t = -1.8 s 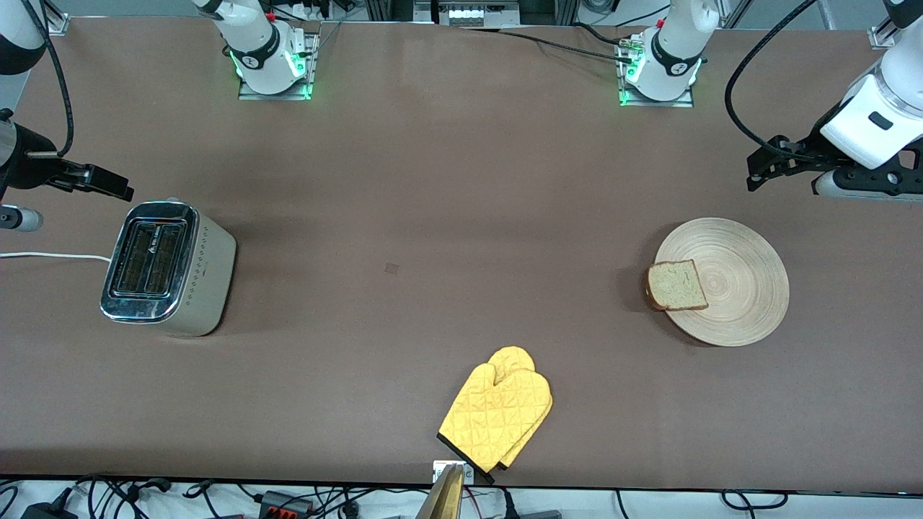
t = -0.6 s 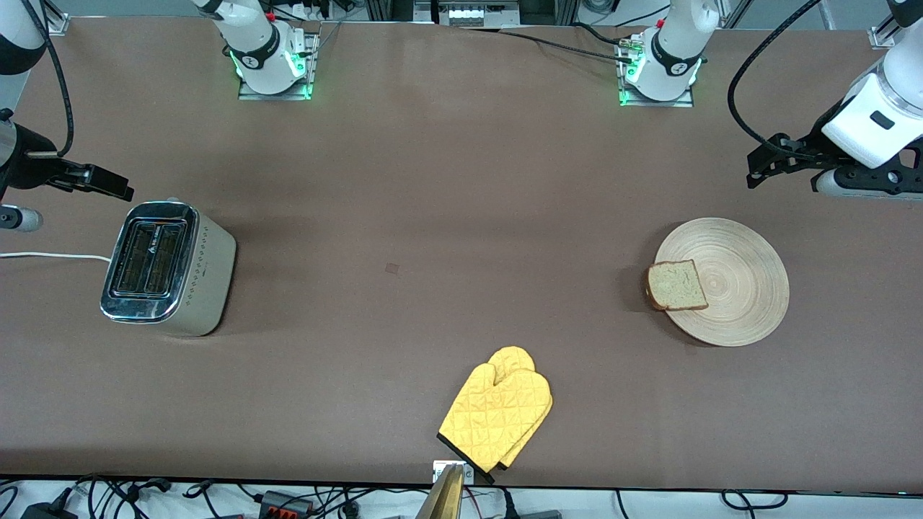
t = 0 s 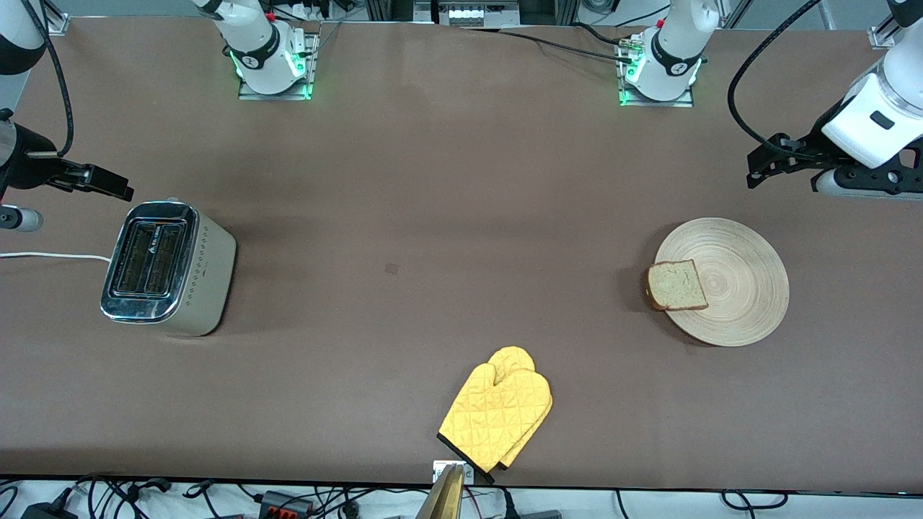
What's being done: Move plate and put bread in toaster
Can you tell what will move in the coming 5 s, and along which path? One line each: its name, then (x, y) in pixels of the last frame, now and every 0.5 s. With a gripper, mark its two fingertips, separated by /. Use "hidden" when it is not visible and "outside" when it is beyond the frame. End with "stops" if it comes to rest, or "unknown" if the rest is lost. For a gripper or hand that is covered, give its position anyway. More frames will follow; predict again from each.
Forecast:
round wooden plate: (721, 281) (721, 281) (721, 281) (721, 281) (721, 281) (721, 281) (721, 281) (721, 281) (721, 281) (720, 282) (679, 286)
slice of bread: (676, 285) (676, 285) (676, 285) (676, 285) (676, 285) (676, 285) (676, 285) (676, 285) (676, 285) (673, 285) (628, 285)
robot's left gripper: (751, 183)/(811, 186) (751, 181)/(810, 185) (751, 181)/(810, 184) (751, 180)/(810, 184) (747, 168)/(804, 171) (789, 196)/(836, 190) (823, 231)/(850, 234) (818, 259)/(828, 267) (782, 272)/(784, 278) (767, 279)/(767, 280) (733, 284)/(732, 285)

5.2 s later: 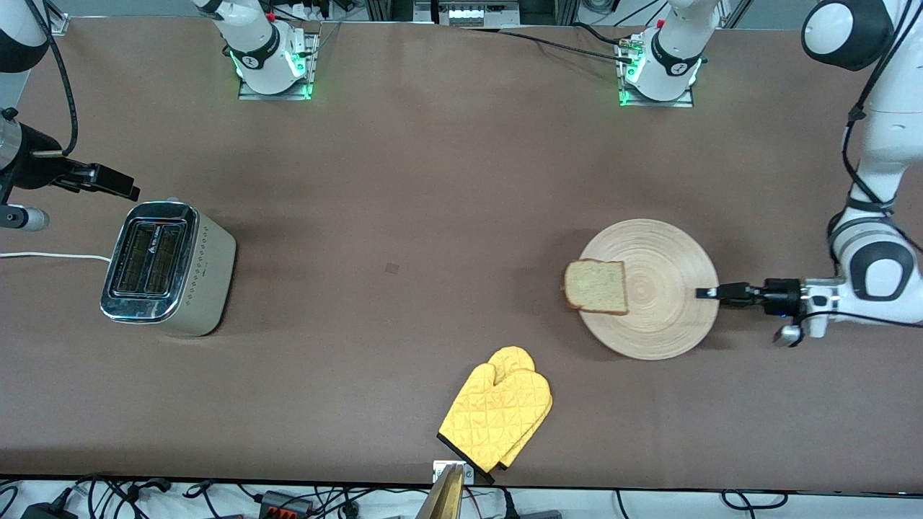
round wooden plate: (648, 288) (550, 295) (480, 267) (428, 245) stops
slice of bread: (596, 285) (497, 292) (432, 262) (382, 242) stops
robot's left gripper: (698, 293)/(698, 294) (599, 300)/(599, 301) (529, 269)/(530, 270) (471, 248)/(472, 249) (496, 261)/(506, 272) (580, 266)/(587, 290) (666, 249)/(673, 274) (704, 244)/(732, 263) (754, 225)/(805, 238) (813, 209)/(876, 213) (792, 189)/(852, 193)
robot's right gripper: (82, 187)/(134, 195) (82, 187)/(135, 195) (83, 187)/(135, 195) (84, 187)/(136, 195) (90, 187)/(141, 194) (155, 199)/(197, 203) (251, 242)/(285, 246) (305, 246)/(336, 251) (326, 241)/(356, 247) (338, 244)/(368, 249) (345, 242)/(366, 246)

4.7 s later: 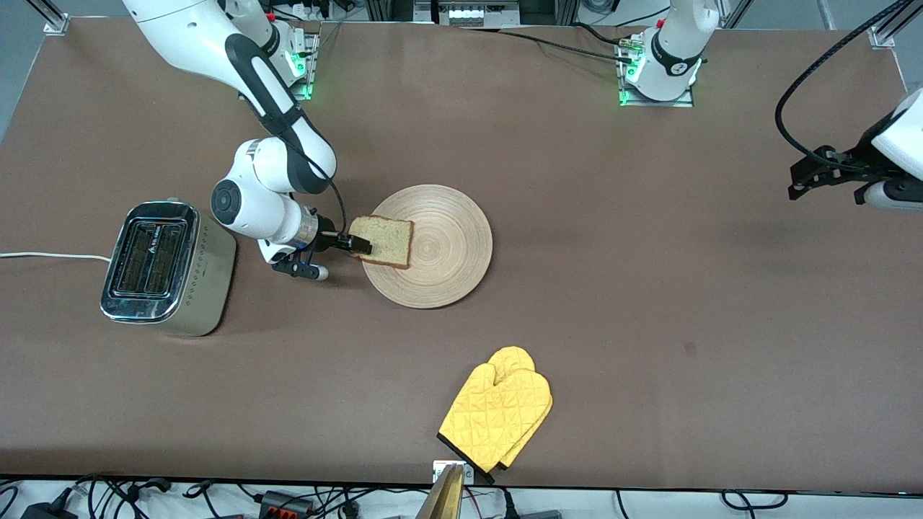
slice of bread: (381, 241) (381, 238) (379, 241) (280, 223) (179, 213) (123, 233) (131, 242) (139, 250) (147, 258) (158, 259) (162, 259)
robot's right gripper: (338, 244)/(367, 250) (347, 240)/(361, 243) (351, 242)/(354, 243) (275, 234)/(279, 235) (136, 217)/(141, 217) (100, 241)/(105, 240) (103, 253)/(108, 253) (115, 263)/(120, 262) (126, 273)/(131, 273) (116, 270)/(159, 270) (81, 230)/(141, 229)

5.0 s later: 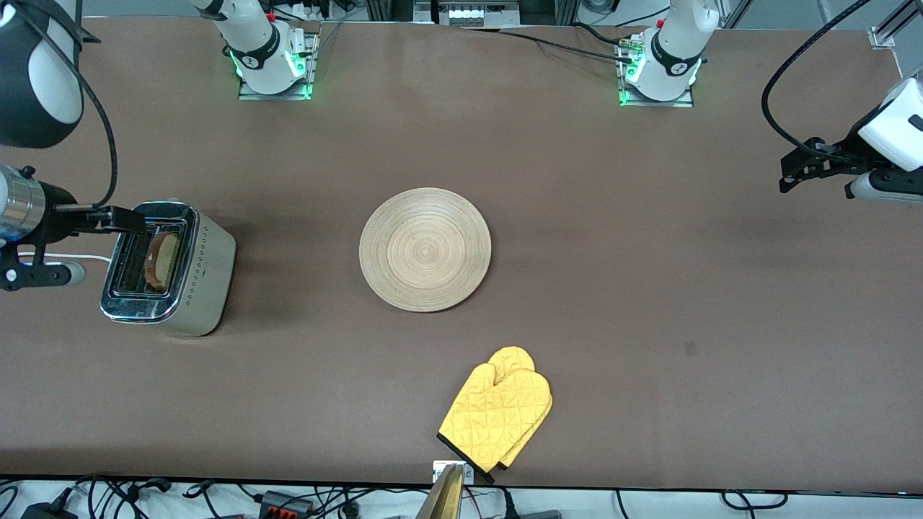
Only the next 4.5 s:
robot's right gripper: (81, 230)/(141, 229) (83, 229)/(143, 228) (75, 213)/(131, 214) (69, 184)/(123, 188) stops

